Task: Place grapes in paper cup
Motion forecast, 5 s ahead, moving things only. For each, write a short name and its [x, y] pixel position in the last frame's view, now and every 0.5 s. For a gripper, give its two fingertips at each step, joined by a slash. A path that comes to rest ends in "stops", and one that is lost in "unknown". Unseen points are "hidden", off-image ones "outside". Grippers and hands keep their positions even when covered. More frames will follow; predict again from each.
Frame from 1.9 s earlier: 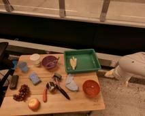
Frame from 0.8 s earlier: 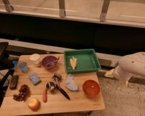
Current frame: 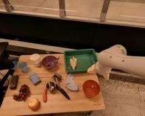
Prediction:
robot's right gripper: [91, 72]/[108, 78] [73, 72]/[90, 75] [73, 73]/[90, 75] [66, 73]/[83, 73] [48, 75]/[65, 72] [36, 77]/[54, 74] [34, 77]/[52, 74] [22, 78]/[40, 74] [14, 87]/[32, 79] [13, 88]/[30, 81] [11, 92]/[28, 84]

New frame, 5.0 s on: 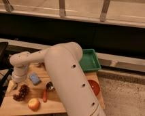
bunch of dark red grapes: [22, 93] [22, 93] [22, 94] [20, 96] [23, 90] [28, 73] [30, 65] [31, 56] [33, 47] [32, 48] [31, 48]
robot's right gripper: [11, 92]/[28, 84] [12, 95]/[29, 88] [17, 94]/[30, 89] [22, 91]/[25, 90] [23, 86]/[24, 86] [27, 72]/[28, 71] [30, 60]/[31, 59] [31, 57]/[33, 56] [34, 42]/[35, 42] [31, 40]/[32, 40] [31, 42]/[32, 41]

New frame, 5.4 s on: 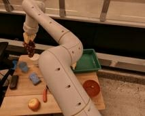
bunch of dark red grapes: [30, 48] [29, 49] [31, 50] [31, 50] [29, 51] [29, 49] [31, 47] [33, 50] [34, 52] [34, 54] [34, 56]
robot's right gripper: [31, 42]/[32, 42] [29, 44]/[30, 44] [32, 44]/[33, 43] [32, 44]/[33, 44] [30, 46]/[31, 45] [29, 43]/[30, 43] [32, 41]/[33, 41] [34, 45]/[35, 45] [33, 48]/[36, 46] [31, 51]/[39, 46] [29, 53]/[39, 48]

